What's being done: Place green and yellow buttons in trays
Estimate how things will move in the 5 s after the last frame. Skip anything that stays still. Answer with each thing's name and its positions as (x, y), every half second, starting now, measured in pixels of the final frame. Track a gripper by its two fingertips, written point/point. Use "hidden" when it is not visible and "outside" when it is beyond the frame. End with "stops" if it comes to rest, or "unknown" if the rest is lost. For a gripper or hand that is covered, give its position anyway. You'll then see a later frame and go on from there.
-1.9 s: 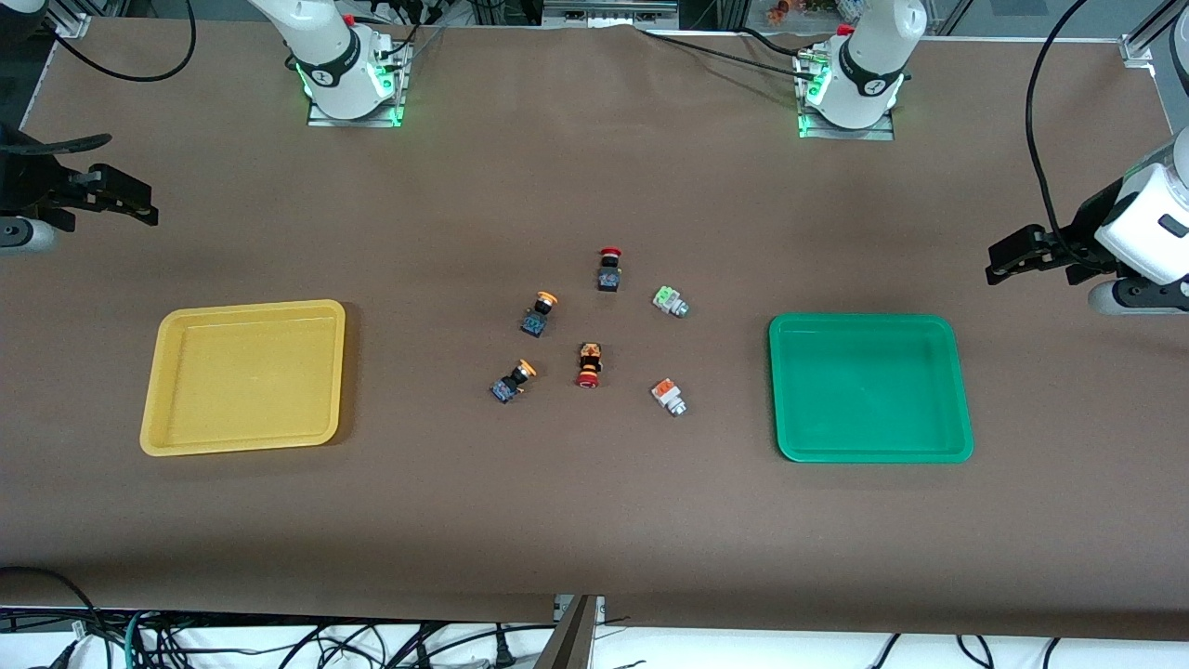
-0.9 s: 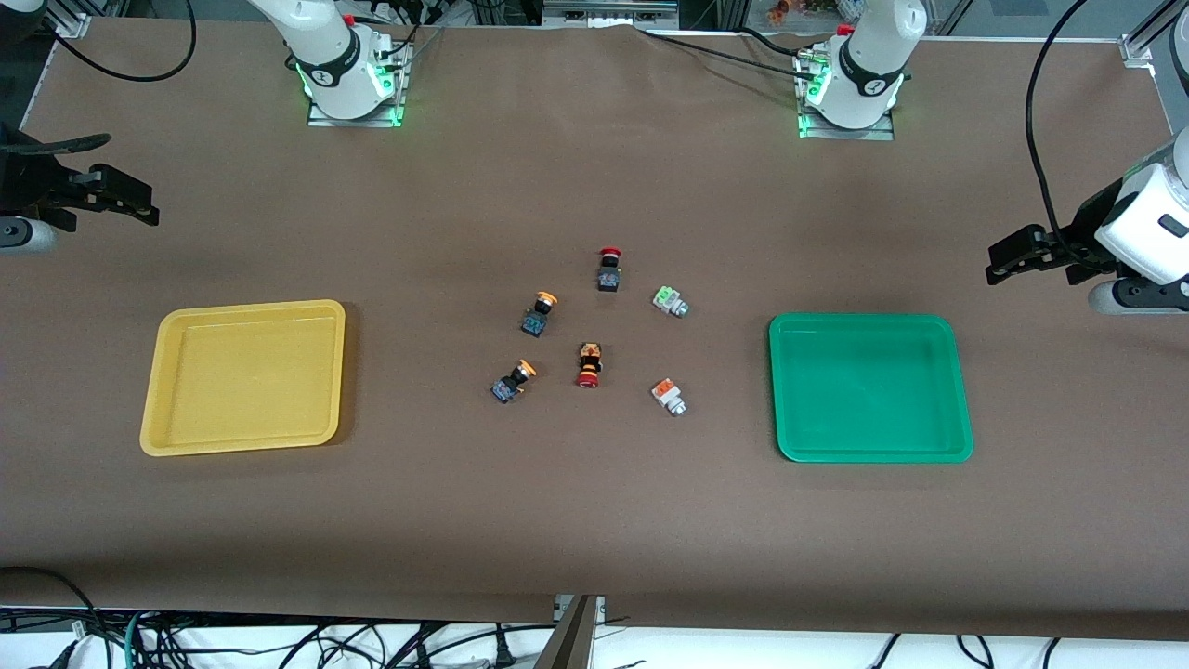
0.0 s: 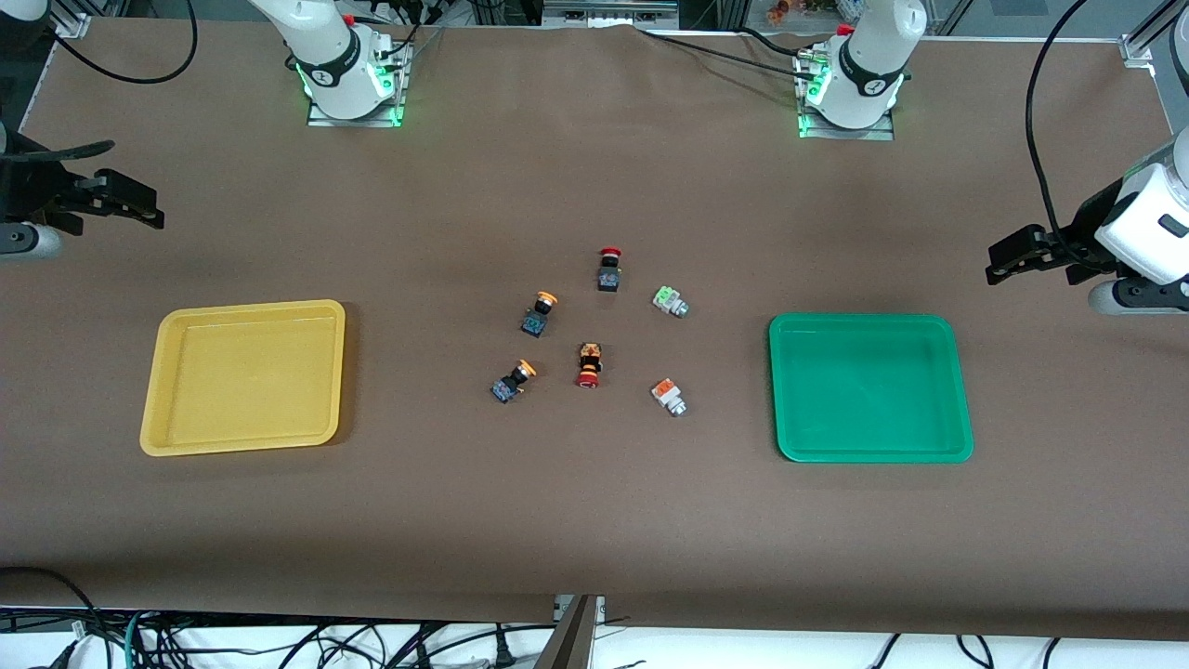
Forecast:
yellow button with dark body: (539, 312) (539, 312) (539, 312) (539, 312) hidden hidden (541, 322) (478, 334) (378, 347) (278, 361) (229, 368)
robot's left gripper: (991, 277)/(1066, 276) (991, 277)/(1066, 276) (991, 277)/(1066, 276) (992, 277)/(1066, 276) (992, 277)/(1067, 276) (992, 277)/(1067, 276) (992, 278)/(1066, 277) (989, 281)/(1062, 281) (970, 312)/(1040, 311) (907, 358)/(969, 360) (819, 333)/(876, 323)
robot's right gripper: (83, 227)/(157, 221) (117, 252)/(185, 246) (225, 318)/(284, 317) (385, 328)/(438, 343) (499, 318)/(543, 340) (515, 315)/(557, 335) (527, 322)/(546, 331) (426, 339)/(448, 345) (242, 362)/(266, 363) (211, 372)/(233, 371) (220, 382)/(262, 379)

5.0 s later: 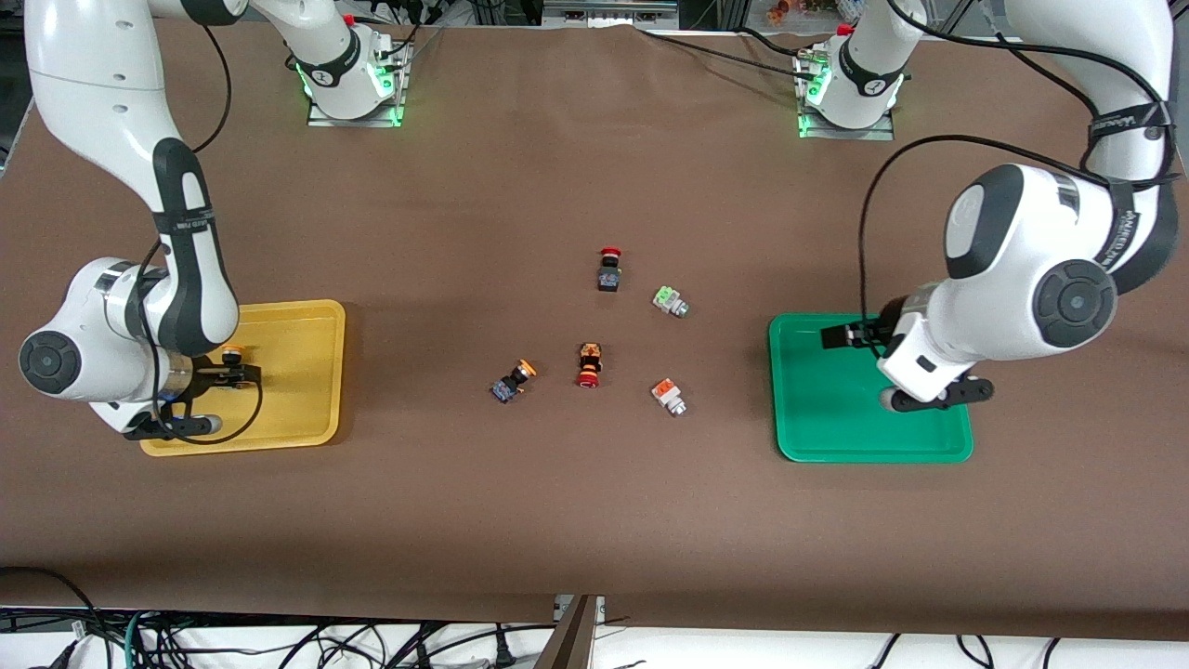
yellow button with dark body: (513, 381) (513, 381) (513, 381) (509, 379) (451, 376) (357, 374) (266, 372) stops
green and white button: (671, 301) (671, 301) (671, 301) hidden hidden hidden hidden (853, 374) (881, 381) (894, 385) hidden
robot's left gripper: (826, 338)/(884, 330) (757, 300)/(806, 275) (688, 308)/(729, 280) (649, 305)/(686, 277) (651, 314)/(686, 285) (660, 310)/(678, 298) (686, 325)/(706, 315) (812, 375)/(836, 371) (883, 388)/(907, 387) (858, 394)/(907, 392) (765, 389)/(813, 374)
robot's right gripper: (217, 381)/(256, 379) (315, 371)/(366, 380) (452, 364)/(492, 390) (488, 366)/(521, 393) (491, 380)/(508, 392) (369, 378)/(392, 384) (255, 374)/(278, 372) (242, 379)/(270, 376) (218, 384)/(271, 374) (203, 375)/(259, 369) (168, 306)/(232, 303)

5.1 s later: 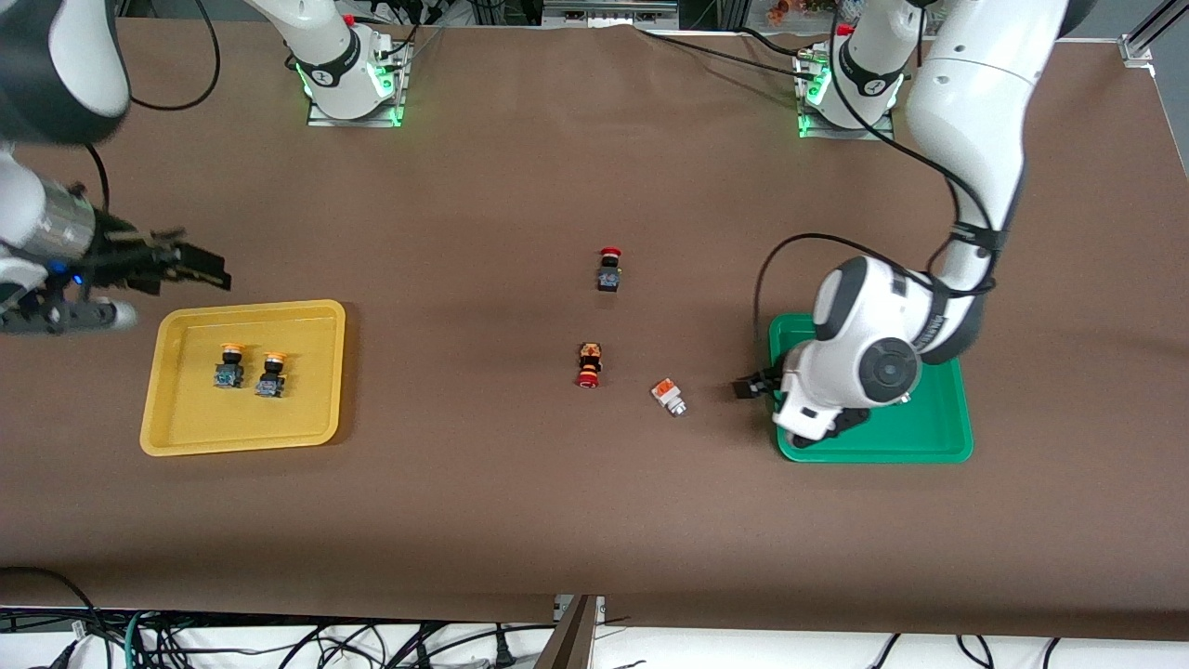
white button with orange end: (669, 396) (669, 396) (675, 400) (680, 404) (723, 401) (801, 390) (829, 385) stops
robot's left gripper: (740, 383)/(786, 365) (672, 397)/(710, 369) (643, 392)/(679, 365) (664, 395)/(681, 384) (703, 394)/(721, 385) (804, 377)/(825, 372) (818, 376)/(841, 374) (813, 392)/(860, 387) (871, 357)/(929, 355) (936, 296)/(1007, 295) (961, 273)/(1034, 274)
robot's right gripper: (159, 288)/(224, 283) (93, 216)/(164, 212) (91, 201)/(163, 199) (89, 210)/(163, 207) (91, 213)/(164, 209) (84, 218)/(159, 214) stops

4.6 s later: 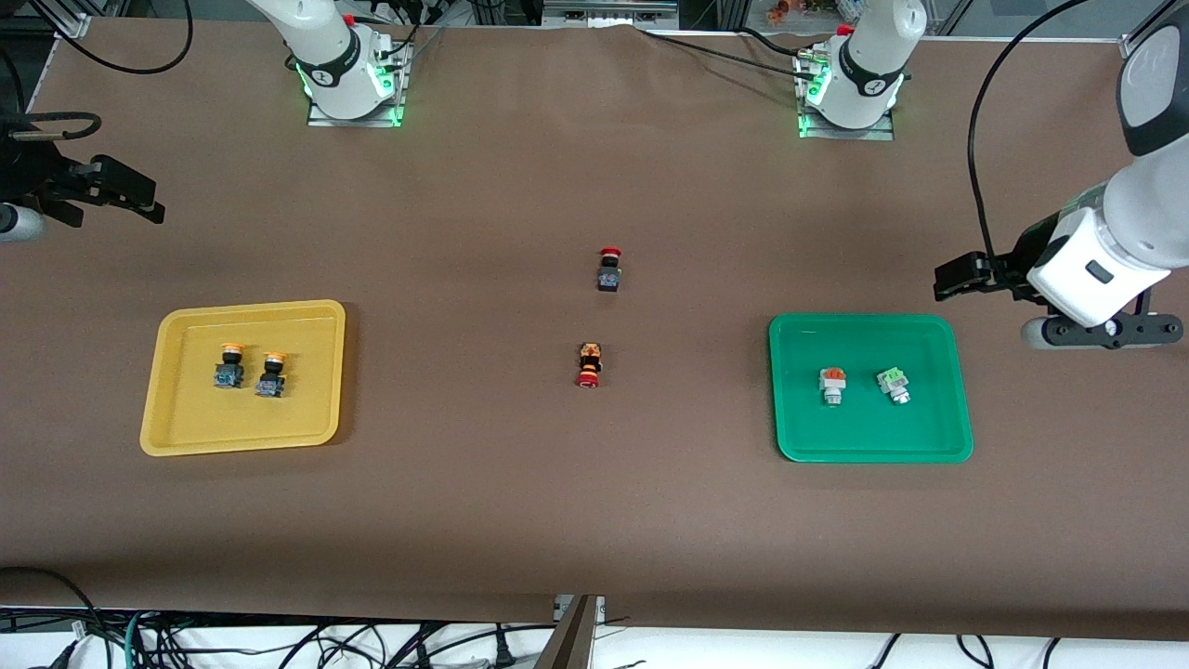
robot's left gripper: (939, 290)/(1011, 290) (972, 273)/(1045, 275) (986, 261)/(1060, 263) (1003, 266)/(1078, 267) (1014, 275)/(1089, 275) (1007, 279)/(1081, 280) stops

